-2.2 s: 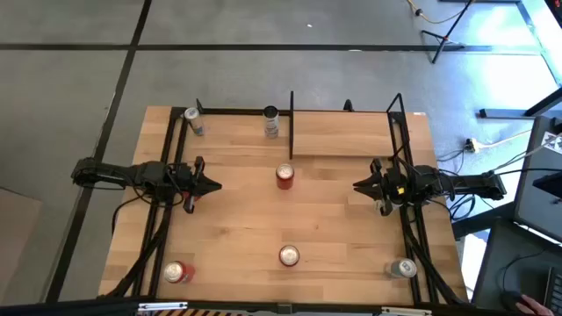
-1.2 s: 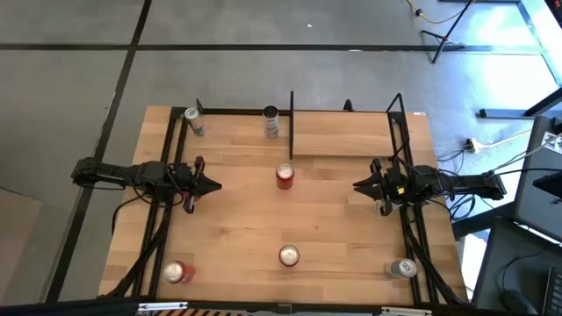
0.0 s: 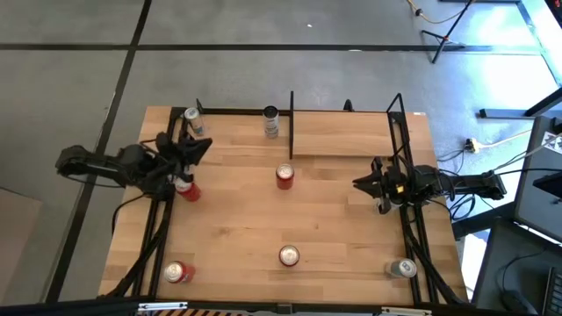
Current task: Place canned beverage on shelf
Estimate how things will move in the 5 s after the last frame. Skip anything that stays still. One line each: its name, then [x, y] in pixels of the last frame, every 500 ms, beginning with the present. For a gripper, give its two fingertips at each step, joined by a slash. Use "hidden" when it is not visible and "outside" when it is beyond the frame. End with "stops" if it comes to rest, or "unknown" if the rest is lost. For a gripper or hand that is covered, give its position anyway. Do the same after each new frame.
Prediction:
red soda can: [284, 176] [284, 176] [284, 176] [284, 176] [284, 176] [284, 176] [284, 176] [284, 176] [287, 168] [311, 133] [317, 109]
robot's left gripper: [215, 140]/[215, 141] [242, 127]/[242, 129] [269, 126]/[276, 139] [286, 156]/[293, 170] [286, 160]/[295, 171] [283, 165]/[292, 177] [284, 167]/[291, 177] [280, 167]/[289, 181] [287, 166]/[292, 180] [306, 119]/[312, 134] [311, 99]/[317, 112]
robot's right gripper: [353, 185]/[353, 182] [363, 169]/[362, 168] [374, 161]/[373, 160] [377, 156]/[377, 153] [373, 158]/[373, 156] [373, 158]/[372, 156] [371, 160]/[371, 157] [371, 160]/[371, 158] [371, 158]/[370, 156] [368, 157]/[367, 155] [357, 154]/[358, 152]

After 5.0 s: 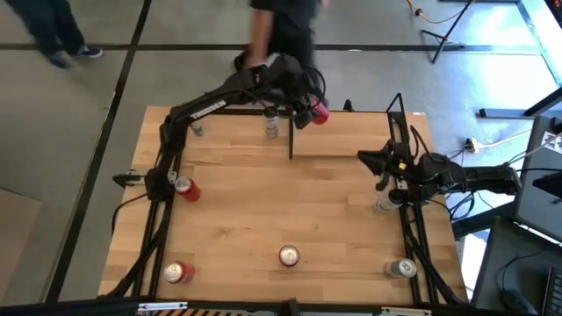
red soda can: [317, 109] [314, 121] [314, 131] [314, 139] [314, 144] [311, 140] [313, 127] [309, 127] [305, 127] stops
robot's left gripper: [311, 99]/[317, 112] [313, 113]/[315, 126] [313, 125]/[313, 140] [317, 134]/[314, 150] [317, 135]/[314, 151] [307, 127]/[304, 146] [285, 116]/[284, 136] [276, 111]/[277, 131] [276, 110]/[277, 130] [276, 110]/[277, 130] [273, 107]/[276, 126]
robot's right gripper: [357, 154]/[358, 152] [357, 144]/[358, 143] [340, 149]/[343, 143] [322, 158]/[324, 136] [310, 156]/[312, 139] [310, 151]/[312, 136] [307, 133]/[311, 121] [300, 129]/[305, 118] [297, 133]/[301, 123] [296, 135]/[303, 121] [305, 133]/[311, 118]

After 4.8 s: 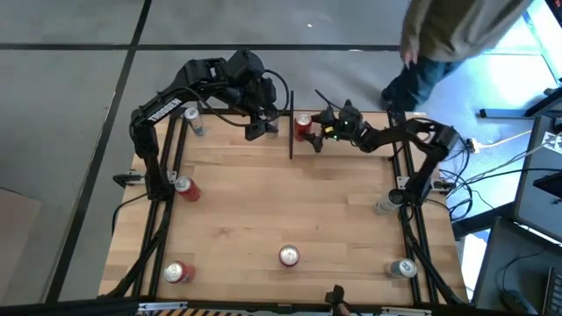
red soda can: [188, 189] [188, 189] [188, 189] [188, 189] [188, 189] [188, 189] [195, 189] [229, 189] [263, 189] [280, 192] [290, 205]
robot's left gripper: [275, 111]/[277, 130] [274, 96]/[278, 117] [259, 129]/[264, 149] [200, 149]/[212, 164] [183, 167]/[195, 181] [180, 175]/[188, 191] [181, 180]/[187, 196] [199, 180]/[206, 192] [251, 177]/[256, 191] [269, 182]/[275, 195] [282, 191]/[286, 204]
robot's right gripper: [298, 132]/[305, 118] [322, 132]/[330, 117] [333, 159]/[339, 143] [330, 180]/[334, 162] [330, 182]/[334, 166] [330, 182]/[335, 166] [330, 179]/[335, 163] [329, 178]/[336, 162] [318, 191]/[319, 172] [312, 198]/[315, 176] [329, 206]/[335, 185]

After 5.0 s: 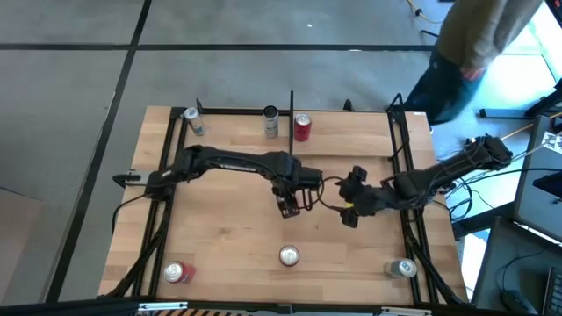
red soda can: [290, 205] [290, 205] [290, 205] [290, 205] [290, 204] [298, 190] [303, 164] [306, 143] stops
robot's left gripper: [282, 191]/[286, 204] [283, 196]/[288, 215] [272, 190]/[271, 213] [228, 192]/[229, 214] [218, 185]/[219, 206] [219, 185]/[220, 207] [226, 175]/[229, 197] [229, 169]/[233, 190] stops
robot's right gripper: [329, 206]/[335, 185] [329, 208]/[335, 188] [310, 214]/[315, 192] [284, 208]/[290, 188] [281, 209]/[288, 192] [290, 191]/[295, 177] [300, 152]/[304, 139] [300, 146]/[303, 133] [297, 145]/[300, 131] [296, 143]/[301, 126] [304, 134]/[309, 117]

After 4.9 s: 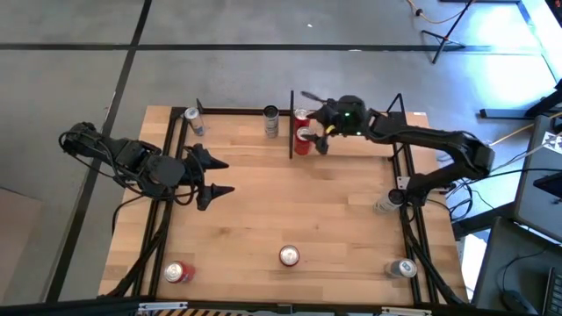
silver can with black top: [389, 202] [389, 202] [389, 202] [389, 202] [388, 202] [385, 202] [372, 194] [347, 162] [331, 130] [326, 126] [321, 124]
robot's left gripper: [230, 167]/[235, 188] [231, 171]/[234, 193] [230, 174]/[231, 197] [227, 174]/[229, 197] [227, 173]/[229, 196] [227, 172]/[229, 195] [227, 177]/[228, 200] [226, 177]/[226, 200] [227, 173]/[228, 195] stops
robot's right gripper: [301, 134]/[307, 116] [326, 177]/[328, 161] [371, 186]/[387, 176] [380, 195]/[398, 188] [386, 198]/[405, 192] [386, 204]/[403, 196] [375, 198]/[385, 192] [350, 162]/[360, 153] [333, 129]/[342, 121] [327, 124]/[336, 116] [327, 126]/[336, 117]

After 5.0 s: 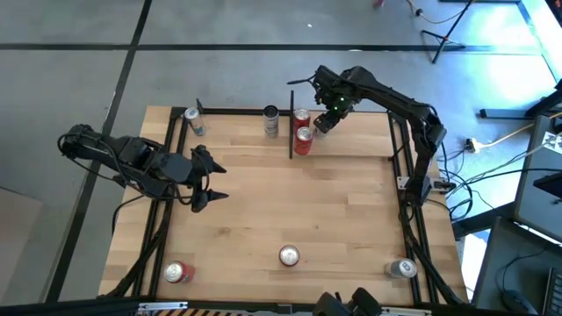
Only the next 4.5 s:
robot's left gripper: [227, 173]/[229, 195] [227, 173]/[228, 195] [227, 173]/[228, 195] [227, 173]/[228, 195] [232, 167]/[236, 188] [257, 125]/[266, 140] [265, 100]/[273, 114] [269, 103]/[275, 117] [268, 105]/[274, 119] [271, 109]/[274, 118]
robot's right gripper: [327, 126]/[336, 117] [322, 126]/[332, 117] [319, 126]/[331, 114] [326, 122]/[336, 110] [330, 126]/[340, 113] [343, 135]/[351, 120] [346, 136]/[353, 120] [343, 132]/[352, 116] stops

